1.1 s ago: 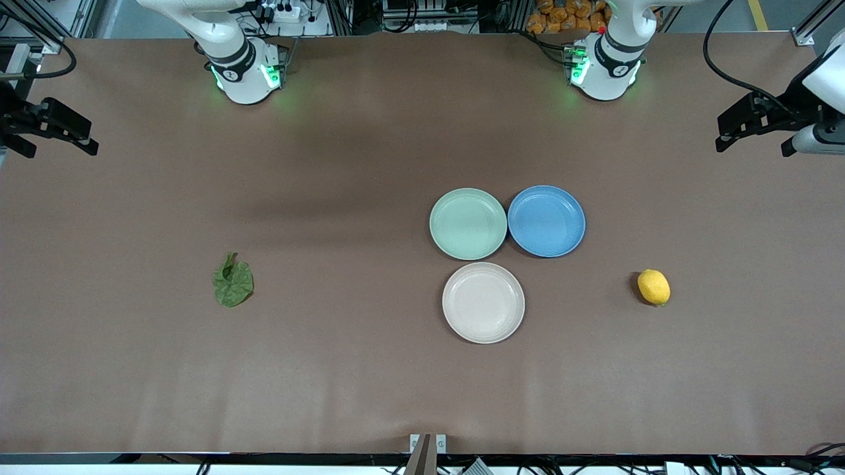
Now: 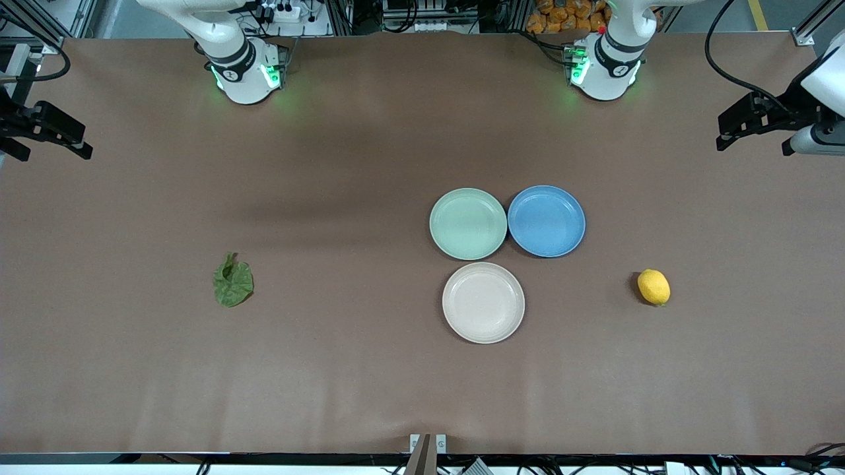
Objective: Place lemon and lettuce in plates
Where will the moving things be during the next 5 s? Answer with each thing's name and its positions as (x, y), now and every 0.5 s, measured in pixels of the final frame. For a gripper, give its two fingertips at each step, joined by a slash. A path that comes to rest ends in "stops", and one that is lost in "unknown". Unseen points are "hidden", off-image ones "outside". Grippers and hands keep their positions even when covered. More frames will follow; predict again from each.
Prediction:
green lettuce leaf: (234, 281) (234, 281) (234, 281) (234, 281) (234, 281) (234, 281) (234, 281) (234, 281) (231, 282) (230, 282) (265, 269)
yellow lemon: (654, 286) (654, 286) (654, 286) (654, 286) (654, 286) (654, 286) (653, 286) (652, 287) (648, 295) (633, 306) (587, 308)
robot's left gripper: (720, 147)/(780, 151) (721, 152)/(781, 156) (719, 178)/(776, 179) (719, 225)/(768, 219) (680, 271)/(721, 262) (657, 292)/(693, 283) (639, 294)/(671, 283) (637, 292)/(666, 282) (639, 292)/(661, 285) (624, 314)/(646, 303) (574, 313)/(595, 302)
robot's right gripper: (31, 156)/(89, 154) (28, 156)/(85, 155) (32, 164)/(89, 163) (61, 191)/(113, 190) (101, 223)/(148, 221) (157, 253)/(197, 251) (196, 270)/(232, 271) (210, 277)/(242, 277) (215, 275)/(236, 276) (222, 277)/(223, 277) (266, 264)/(267, 264)

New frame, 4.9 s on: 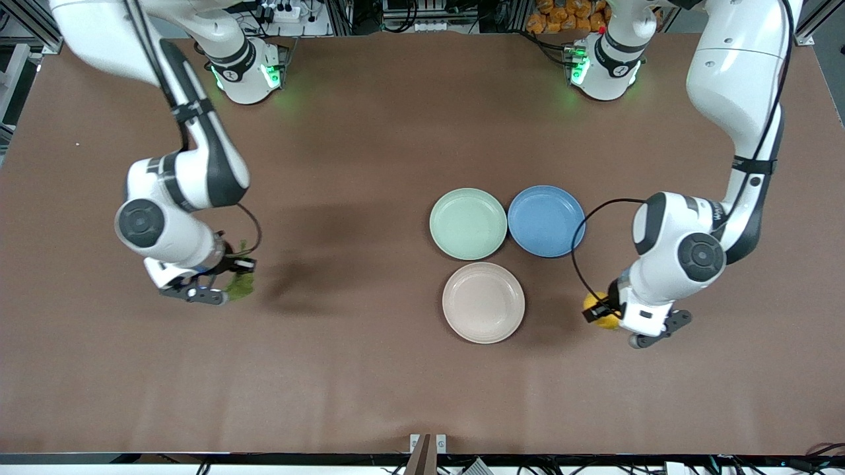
green lettuce leaf: (238, 277) (340, 247) (416, 227) (442, 221) (466, 216) stops
yellow lemon: (601, 310) (548, 301) (505, 301) (499, 300) stops
robot's left gripper: (587, 316)/(608, 304) (535, 305)/(556, 295) (490, 303)/(512, 296) (477, 301)/(503, 293) (498, 318)/(529, 306) (573, 333)/(603, 314) (637, 299)/(665, 275) (651, 252)/(680, 230) (665, 242)/(703, 226) (687, 214)/(735, 207) (699, 178)/(754, 176)
robot's right gripper: (242, 269)/(243, 269) (344, 240)/(345, 240) (421, 217)/(422, 217) (463, 201)/(464, 201) (463, 199)/(484, 206) (421, 223)/(455, 235) (315, 222)/(358, 233) (202, 203)/(251, 211) (94, 191)/(146, 195) (34, 161)/(90, 161) (26, 159)/(84, 156)

